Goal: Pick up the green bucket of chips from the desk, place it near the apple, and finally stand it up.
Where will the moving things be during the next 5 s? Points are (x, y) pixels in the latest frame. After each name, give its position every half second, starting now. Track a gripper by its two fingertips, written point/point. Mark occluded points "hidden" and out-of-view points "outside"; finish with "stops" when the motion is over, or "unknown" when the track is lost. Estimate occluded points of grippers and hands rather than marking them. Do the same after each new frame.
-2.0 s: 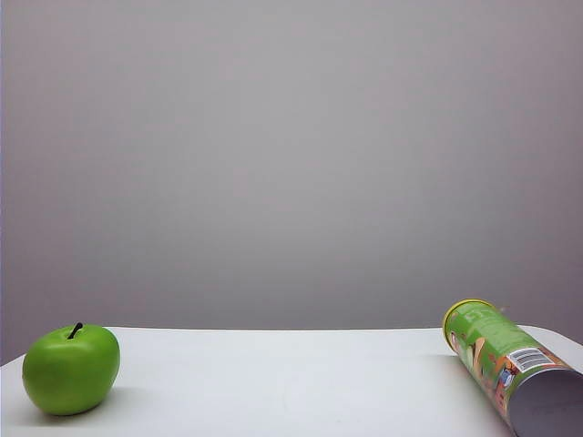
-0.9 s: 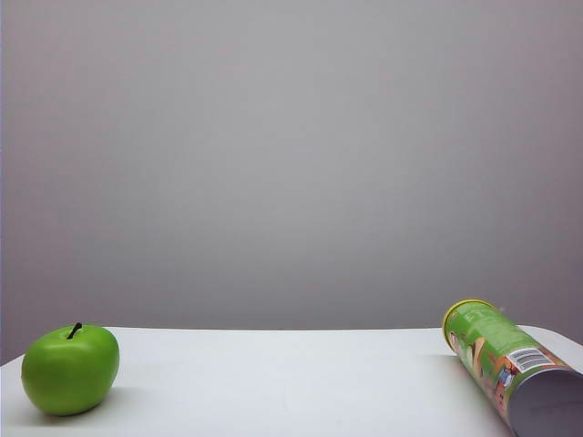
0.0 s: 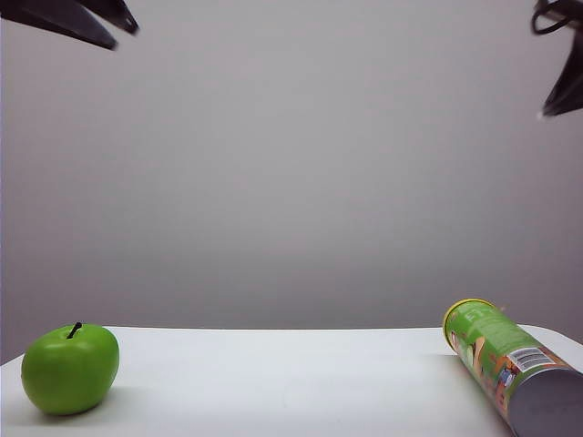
green chips can with yellow lid: (515, 371) (515, 371) (515, 371) (515, 371) (515, 371) (507, 364) (420, 232) (333, 156) (283, 189) (226, 258) (208, 287)
robot's left gripper: (121, 53)/(143, 37) (147, 96)/(175, 80) (140, 118)/(187, 90) (140, 118)/(187, 90) (139, 119)/(188, 89) (139, 119)/(188, 89) (155, 109)/(200, 72) (148, 89)/(193, 50) (106, 76)/(155, 41) (85, 100)/(135, 65) (63, 99)/(115, 58)
robot's right gripper: (540, 110)/(542, 111) (468, 219)/(529, 242) (448, 287)/(511, 299) (453, 324)/(521, 333) (444, 360)/(513, 371) (443, 344)/(485, 352) (367, 197)/(394, 218) (302, 105)/(322, 126) (252, 138)/(281, 147) (185, 206)/(223, 207) (173, 225)/(211, 226)

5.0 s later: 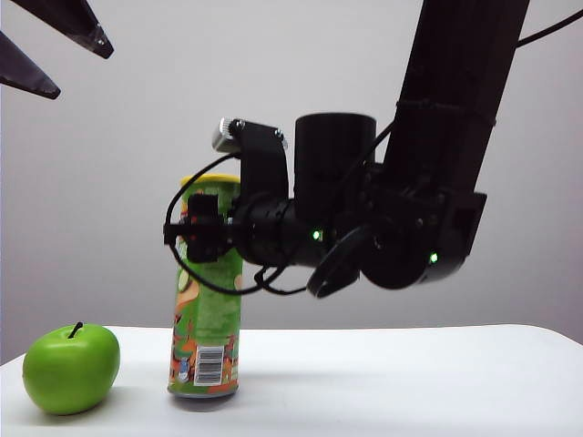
green chips can with yellow lid: (208, 287) (193, 290) (195, 295) (198, 296) (193, 297) (198, 297) stops
robot's left gripper: (63, 99)/(115, 59) (67, 94)/(119, 53) (67, 94)/(119, 53) (67, 94)/(119, 53) (67, 93)/(119, 53) (67, 93)/(119, 53) (6, 71)/(64, 43) outside outside outside outside
robot's right gripper: (173, 225)/(211, 226) (160, 229)/(199, 230) (140, 248)/(205, 248) (136, 220)/(202, 229) (146, 250)/(212, 265) (155, 287)/(229, 313) (246, 164)/(281, 183) (431, 16)/(432, 17) (565, 24)/(566, 25) outside outside

